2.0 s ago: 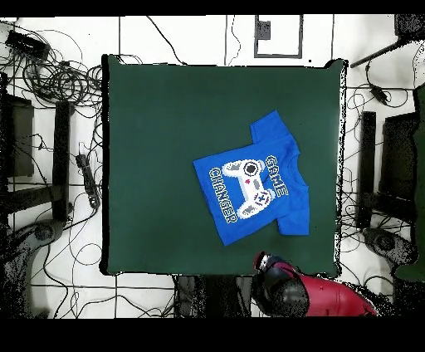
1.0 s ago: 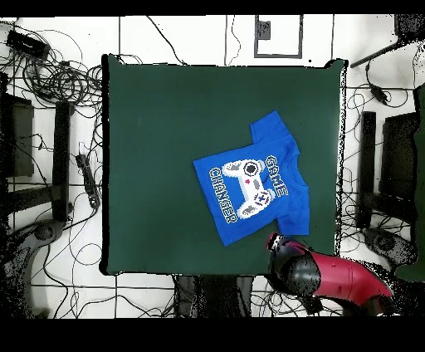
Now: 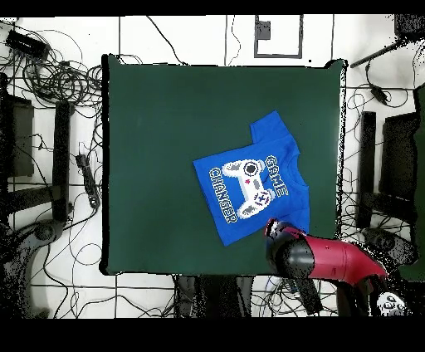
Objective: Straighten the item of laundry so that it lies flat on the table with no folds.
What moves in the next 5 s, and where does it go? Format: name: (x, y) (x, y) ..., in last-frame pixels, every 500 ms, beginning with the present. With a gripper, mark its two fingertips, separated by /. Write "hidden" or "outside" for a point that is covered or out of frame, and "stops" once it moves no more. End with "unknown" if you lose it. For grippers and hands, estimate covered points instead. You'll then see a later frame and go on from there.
gripper: (280, 221)/(292, 227) (280, 218)/(292, 224) (276, 218)/(288, 223) (270, 218)/(282, 223) (263, 220)/(275, 224) (263, 220)/(275, 224) (269, 222)/(280, 227) (291, 232)/(302, 237) (296, 231)/(308, 236) (303, 226)/(315, 232) (311, 223)/(323, 230)

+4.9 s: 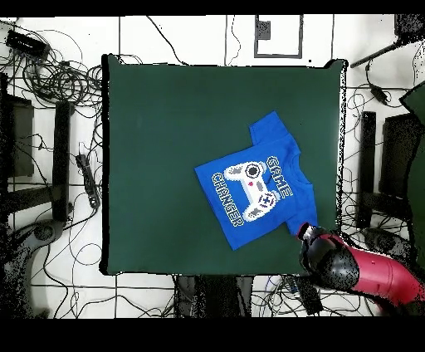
gripper: (310, 225)/(322, 231) (311, 216)/(323, 223) (309, 211)/(321, 218) (295, 203)/(307, 209) (292, 201)/(304, 209) (283, 197)/(296, 205) (260, 189)/(274, 196) (250, 186)/(264, 193) (246, 184)/(259, 190) (242, 183)/(255, 190) (243, 181)/(257, 188)

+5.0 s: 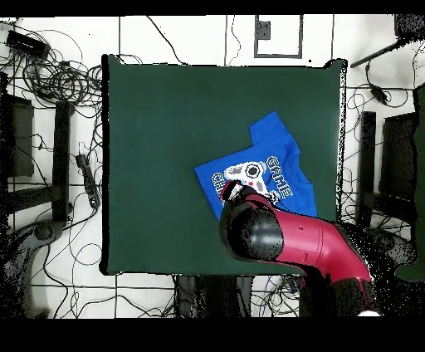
gripper: (243, 181)/(257, 188) (245, 180)/(259, 187) (254, 183)/(267, 191) (264, 187)/(277, 195) (274, 188)/(286, 196) (273, 183)/(285, 190) (277, 172)/(288, 179) (282, 161)/(293, 168) (280, 149)/(292, 156) (275, 138)/(287, 145) (275, 132)/(287, 138)

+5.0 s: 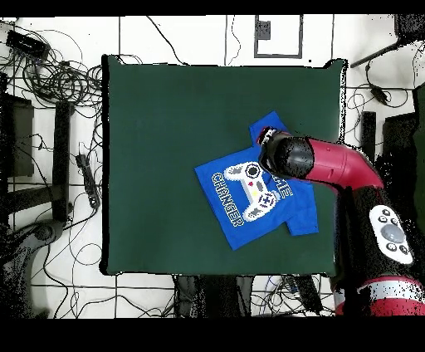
gripper: (275, 131)/(287, 138) (267, 123)/(279, 130) (261, 118)/(273, 124) (258, 119)/(269, 126) (255, 129)/(266, 135) (255, 134)/(266, 140) (263, 137)/(274, 144) (290, 145)/(302, 153) (307, 155)/(318, 164) (304, 165)/(316, 174) (298, 174)/(309, 183)

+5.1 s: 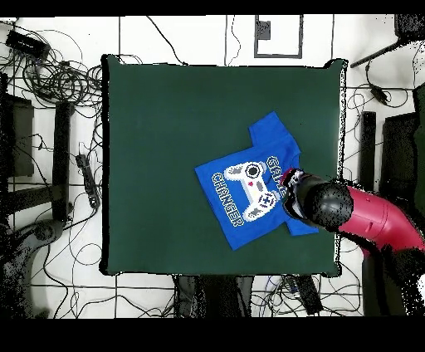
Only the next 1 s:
gripper: (297, 176)/(309, 184) (303, 191)/(314, 200) (309, 197)/(321, 205)

